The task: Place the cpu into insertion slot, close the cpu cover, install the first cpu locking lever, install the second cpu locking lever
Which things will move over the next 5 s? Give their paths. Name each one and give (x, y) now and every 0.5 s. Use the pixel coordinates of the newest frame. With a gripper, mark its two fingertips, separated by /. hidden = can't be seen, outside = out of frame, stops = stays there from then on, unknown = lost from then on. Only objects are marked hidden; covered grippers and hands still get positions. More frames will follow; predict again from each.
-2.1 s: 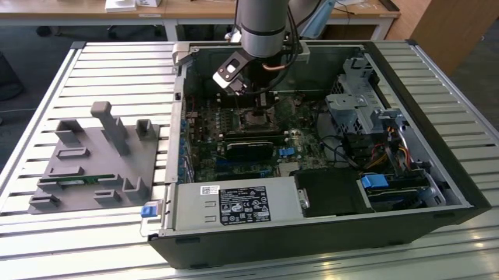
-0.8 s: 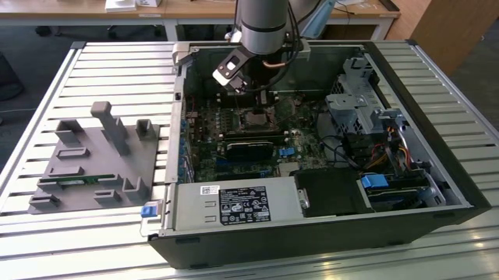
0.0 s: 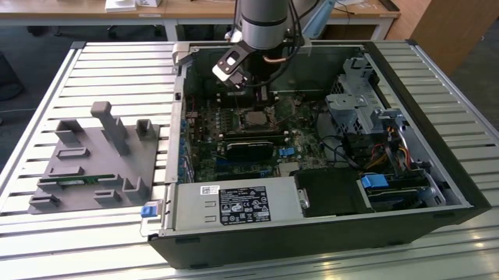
gripper: (258, 116)/(258, 116) (259, 112)/(259, 112) (259, 107)/(259, 107) (259, 108)/(259, 108) (260, 108)/(260, 108) (262, 108)/(262, 108) (265, 108)/(265, 108) (268, 108)/(268, 108) (269, 108)/(269, 108) (271, 108)/(271, 108) (274, 108)/(274, 108)

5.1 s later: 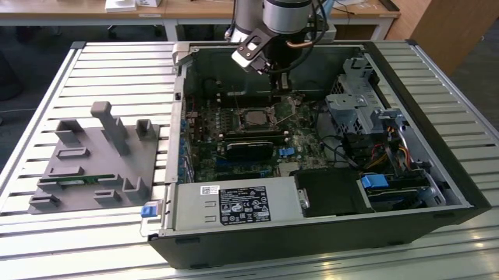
gripper: (274, 108)/(274, 108) (277, 108)/(277, 107) (280, 108)/(280, 107) (284, 107)/(284, 107) (287, 107)/(287, 107) (290, 106)/(290, 106) (291, 106)/(291, 106) (293, 106)/(293, 106) (294, 106)/(294, 106) (297, 106)/(297, 106) (299, 106)/(299, 106)

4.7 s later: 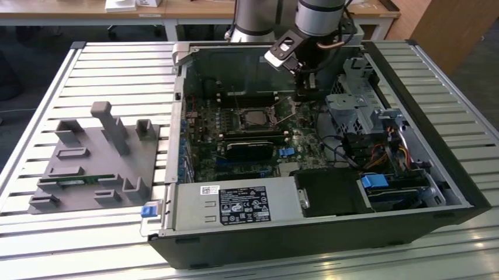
gripper: (298, 106)/(298, 106) (300, 106)/(300, 106) (301, 106)/(301, 106) (301, 108)/(301, 108) (301, 110)/(301, 110) (300, 110)/(300, 110) (299, 110)/(299, 110) (297, 110)/(297, 110) (295, 111)/(295, 110) (292, 111)/(292, 111) (289, 111)/(289, 111)

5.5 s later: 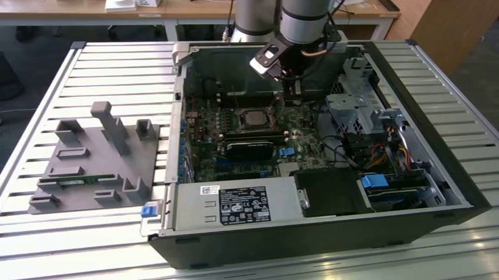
metal CPU socket cover: (276, 106) (275, 105) (273, 105) (271, 105) (268, 106) (265, 107) (262, 108) (261, 110) (259, 113) (258, 115) (256, 118)
gripper: (286, 111)/(286, 111) (285, 111)/(285, 111) (283, 111)/(283, 111) (282, 112)/(281, 111) (279, 112)/(279, 112) (277, 112)/(277, 112) (276, 113)/(276, 112) (274, 113)/(274, 113) (272, 115)/(272, 115) (267, 116)/(267, 116) (263, 117)/(263, 117)

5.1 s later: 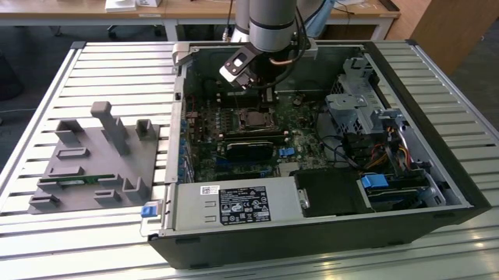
gripper: (263, 118)/(263, 117) (260, 118)/(260, 118) (259, 118)/(259, 118) (257, 119)/(257, 118) (255, 119)/(255, 119) (254, 120)/(254, 119) (253, 120)/(253, 120) (251, 121)/(251, 121) stops

